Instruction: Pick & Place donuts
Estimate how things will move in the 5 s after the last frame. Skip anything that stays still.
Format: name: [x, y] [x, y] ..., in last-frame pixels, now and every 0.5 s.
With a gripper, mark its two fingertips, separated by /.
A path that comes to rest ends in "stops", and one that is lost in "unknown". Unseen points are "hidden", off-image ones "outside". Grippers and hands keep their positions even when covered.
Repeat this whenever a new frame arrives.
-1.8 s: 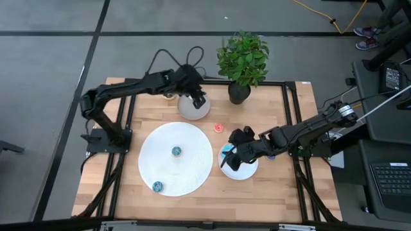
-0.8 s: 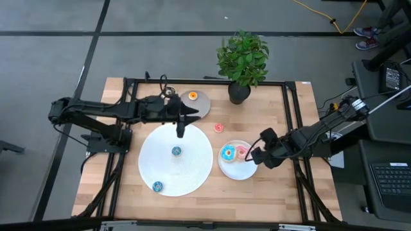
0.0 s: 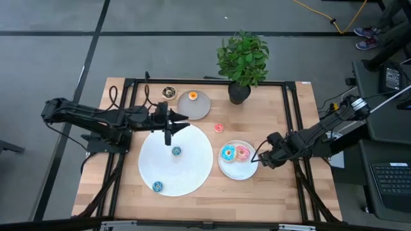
robot's left gripper: [189, 118]/[190, 124] [187, 117]/[188, 123] [187, 116]/[188, 122] [187, 116]/[188, 122] [187, 116]/[188, 121] [186, 115]/[188, 121] [186, 115]/[188, 121] [186, 119]/[188, 121] [193, 130]/[195, 130] [205, 133]/[208, 131] [222, 136]/[224, 134]
robot's right gripper: [267, 159]/[278, 155] [269, 158]/[280, 156] [268, 155]/[278, 153] [266, 155]/[276, 153] [265, 157]/[275, 156] [267, 157]/[275, 156] [261, 156]/[268, 154] [255, 154]/[261, 151] [248, 150]/[253, 147] [245, 152]/[248, 146] [244, 153]/[247, 147]

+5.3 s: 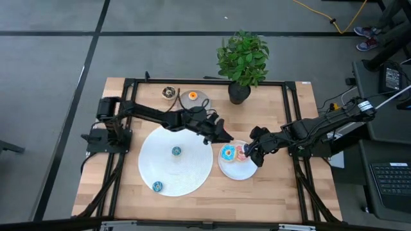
small purple donut: [247, 148] [245, 151] [242, 153] [240, 154] [236, 153] [236, 153] [236, 153] [236, 152] [236, 150] [232, 143] [221, 129]
robot's left gripper: [230, 141]/[233, 139] [235, 145]/[238, 143] [235, 150]/[238, 148] [234, 152]/[238, 151] [234, 153]/[238, 151] [233, 155]/[236, 154] [234, 155]/[235, 154] [235, 154]/[236, 154] [235, 153]/[236, 152] [232, 144]/[233, 144] [220, 133]/[221, 133]
robot's right gripper: [245, 154]/[247, 148] [244, 156]/[247, 150] [241, 159]/[243, 152] [238, 159]/[240, 152] [234, 159]/[236, 153] [233, 158]/[234, 152] [233, 158]/[235, 152] [235, 161]/[236, 154] [241, 166]/[243, 156] [245, 166]/[247, 156] [246, 165]/[249, 154]

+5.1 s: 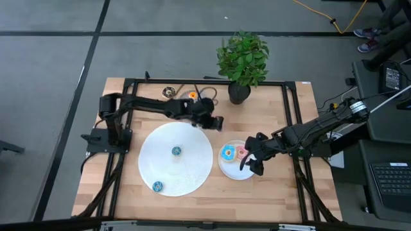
small purple donut: [218, 126] [208, 117] [198, 109] [193, 109] [190, 112] stops
robot's left gripper: [218, 128]/[220, 128] [205, 111]/[206, 111] [199, 108]/[200, 108] [193, 112]/[195, 112] [188, 114]/[193, 113] [185, 112]/[191, 111] [181, 105]/[187, 104] [180, 100]/[186, 101] [177, 97]/[182, 99] stops
robot's right gripper: [246, 164]/[248, 153] [245, 164]/[248, 153] [244, 163]/[248, 152] [244, 162]/[248, 152] [244, 162]/[248, 151] [244, 162]/[248, 151] [241, 154]/[246, 144] [230, 143]/[235, 134] [222, 139]/[229, 133] [220, 130]/[228, 127] [219, 127]/[228, 125]

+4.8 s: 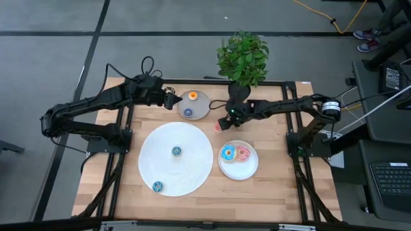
small red-pink donut: [218, 128] [218, 128] [218, 128] [218, 128] [217, 128] [216, 128] [210, 128] [200, 124] [193, 117] [187, 111] [187, 112]
robot's left gripper: [177, 97]/[182, 99] [177, 96]/[181, 98] [177, 96]/[181, 98] [177, 96]/[181, 98] [177, 95]/[181, 97] [177, 95]/[181, 97] [178, 99]/[182, 101] [179, 105]/[183, 106] [179, 111]/[183, 111] [179, 111]/[183, 112] [183, 113]/[187, 114]
robot's right gripper: [221, 126]/[229, 124] [219, 128]/[228, 126] [219, 127]/[227, 126] [219, 128]/[226, 127] [221, 128]/[226, 127] [219, 127]/[222, 127] [213, 128]/[215, 127] [202, 123]/[203, 123] [192, 116]/[194, 116] [189, 111]/[190, 110] [187, 112]/[189, 112]

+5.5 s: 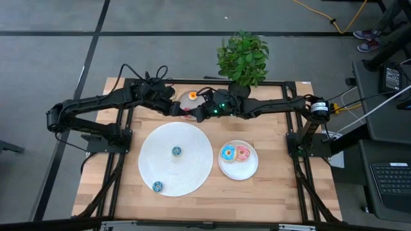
small red-pink donut: [187, 113] [186, 112] [185, 111] [184, 105] [188, 105] [196, 108] [197, 107] [198, 106] [197, 106] [194, 107] [193, 108]
robot's left gripper: [185, 114]/[187, 114] [185, 114]/[187, 114] [185, 112]/[187, 113] [183, 105]/[185, 105] [190, 105]/[192, 105] [197, 110]/[198, 109] [198, 108]/[200, 108] [199, 109]/[201, 108] [198, 107]/[201, 107] [191, 109]/[196, 109] [188, 105]/[193, 105]
robot's right gripper: [187, 112]/[189, 112] [187, 114]/[190, 112] [188, 119]/[194, 116] [192, 129]/[198, 125] [194, 135]/[200, 130] stops

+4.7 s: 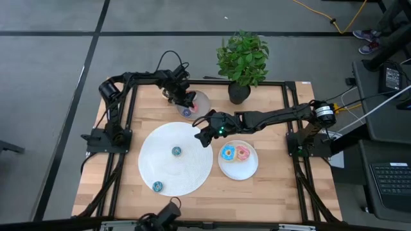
robot's left gripper: [189, 108]/[194, 107] [188, 102]/[192, 102] [175, 94]/[179, 96] [159, 91]/[164, 90] [158, 89]/[163, 88] [160, 92]/[167, 91] [161, 93]/[169, 93] [161, 92]/[168, 92] [163, 94]/[169, 95] [166, 93]/[170, 94] [167, 95]/[170, 95]

